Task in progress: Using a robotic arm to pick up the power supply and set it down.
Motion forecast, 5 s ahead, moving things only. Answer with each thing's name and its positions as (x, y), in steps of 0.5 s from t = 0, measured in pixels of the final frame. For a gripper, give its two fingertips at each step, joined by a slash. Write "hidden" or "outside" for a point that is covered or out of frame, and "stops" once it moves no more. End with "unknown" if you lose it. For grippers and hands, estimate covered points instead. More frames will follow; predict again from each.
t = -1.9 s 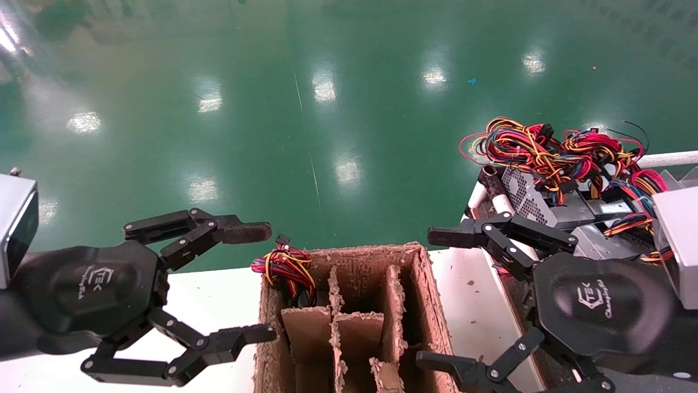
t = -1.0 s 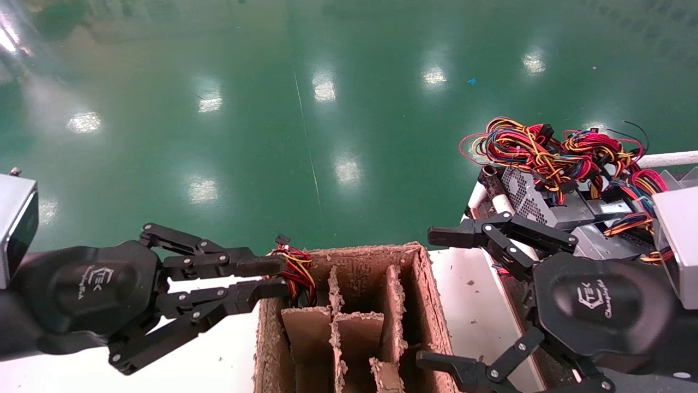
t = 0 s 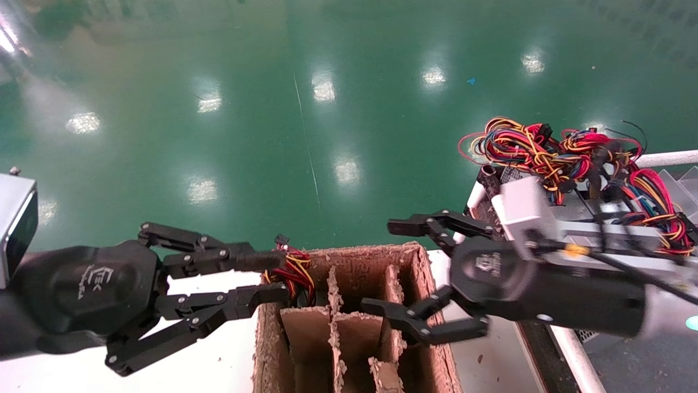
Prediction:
grey power supply with colored cables: (299, 297) (299, 297) (298, 298) (294, 299) (293, 299) (299, 284) (333, 233) (438, 167) (629, 127) hidden hidden
robot's left gripper: (167, 284)/(170, 267) (158, 306)/(166, 249) (139, 332)/(157, 233) (129, 343)/(151, 228) stops
robot's right gripper: (333, 289)/(357, 229) (283, 293)/(311, 244) (255, 275)/(285, 235) (248, 265)/(269, 239) (253, 256)/(261, 246) (260, 228)/(262, 225) (307, 130)/(309, 127) outside outside outside outside

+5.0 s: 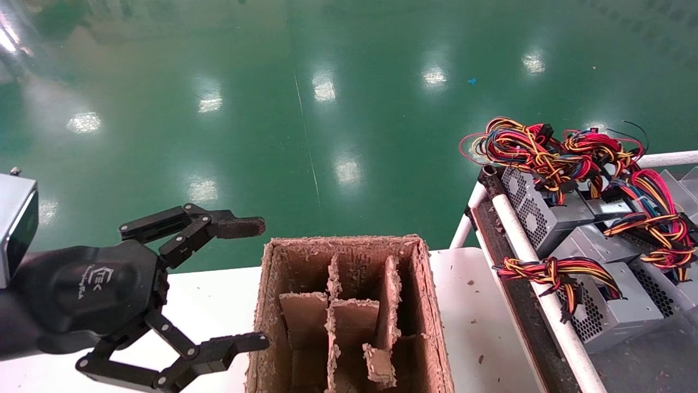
robot's right gripper: outside outside outside outside outside outside outside outside outside (610, 170)/(639, 135) (517, 206)/(537, 156)

